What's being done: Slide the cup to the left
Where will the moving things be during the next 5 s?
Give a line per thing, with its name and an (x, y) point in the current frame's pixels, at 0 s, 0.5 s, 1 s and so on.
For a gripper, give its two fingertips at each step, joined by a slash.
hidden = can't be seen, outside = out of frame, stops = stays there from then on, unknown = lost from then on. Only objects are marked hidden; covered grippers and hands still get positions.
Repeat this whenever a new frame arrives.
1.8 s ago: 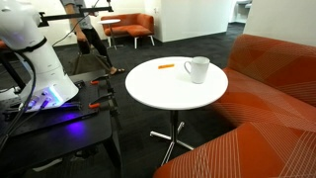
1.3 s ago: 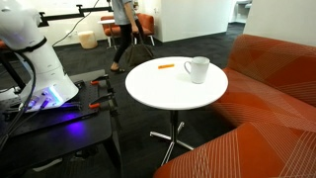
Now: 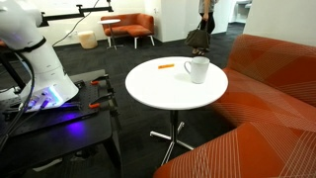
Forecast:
gripper: outside (187, 7)/(178, 6) (194, 23)/(188, 19) (194, 24)/(188, 20) (198, 34)/(193, 28) (204, 42)/(199, 36) (202, 50)/(199, 43) (199, 54)/(197, 47) (199, 61)/(196, 54) (201, 64)/(199, 56) (203, 66)/(201, 60)

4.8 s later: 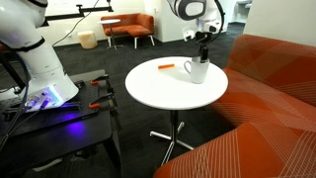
white mug: (198, 70) (199, 69) (198, 68) (197, 66) (195, 64) (190, 61) (188, 60) (188, 59) (188, 58) stops
gripper: (203, 65)/(200, 58) (202, 66)/(201, 62) (201, 64)/(201, 63) (199, 63)/(198, 62) (194, 60)/(193, 60) (189, 57)/(188, 57) (187, 56)/(186, 56) (187, 56)/(186, 55) (186, 55)/(185, 54) (186, 53)/(184, 52) (189, 47)/(183, 44)

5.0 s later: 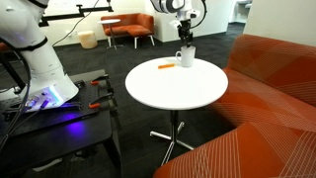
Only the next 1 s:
gripper: (189, 47)/(183, 44) (186, 42)/(180, 38) (182, 34)/(176, 31)

